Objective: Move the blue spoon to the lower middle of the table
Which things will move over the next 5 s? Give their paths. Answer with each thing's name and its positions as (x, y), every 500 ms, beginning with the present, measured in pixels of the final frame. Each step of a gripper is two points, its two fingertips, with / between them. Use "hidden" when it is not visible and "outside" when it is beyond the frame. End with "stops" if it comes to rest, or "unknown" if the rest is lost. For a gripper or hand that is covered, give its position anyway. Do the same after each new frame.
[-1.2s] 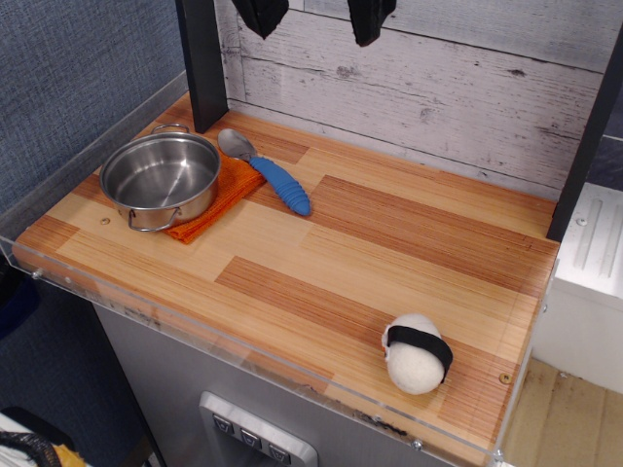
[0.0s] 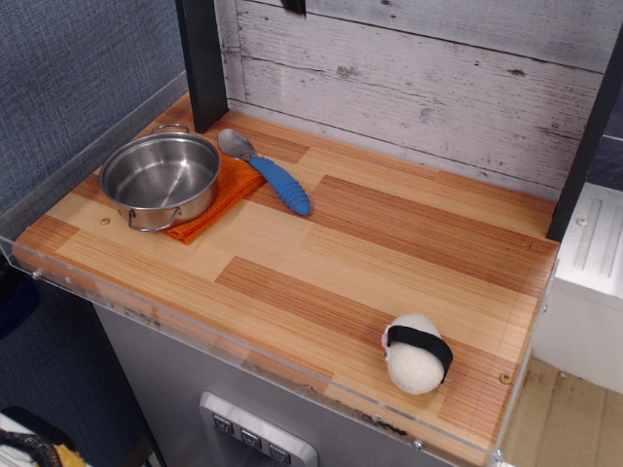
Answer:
blue-handled spoon: (267, 172) (267, 172) (267, 172) (267, 172) (267, 172) (271, 170) (291, 161) (292, 163) (310, 138) (302, 114) (273, 118)
black robot gripper: (301, 15)/(394, 0) (289, 80)/(366, 45) (274, 122)/(333, 75) (256, 158)/(308, 116) (264, 190)/(312, 154) (276, 206)/(320, 175) (300, 196)/(326, 177) (303, 195)/(329, 177) (322, 169)/(349, 150) (316, 151)/(347, 129) (291, 163)/(326, 136)

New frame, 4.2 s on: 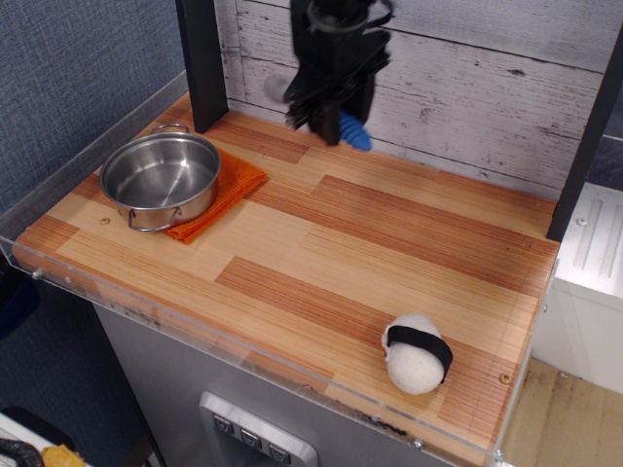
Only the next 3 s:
blue-handled spoon: (319, 112) (290, 116) (262, 120) (263, 171) (264, 234) (274, 277) (288, 287)
black robot gripper: (331, 144)/(359, 125) (306, 156)/(339, 132) (281, 168)/(318, 139) (288, 222)/(321, 194) (292, 284)/(318, 258) (301, 323)/(323, 296) (314, 330)/(335, 304)

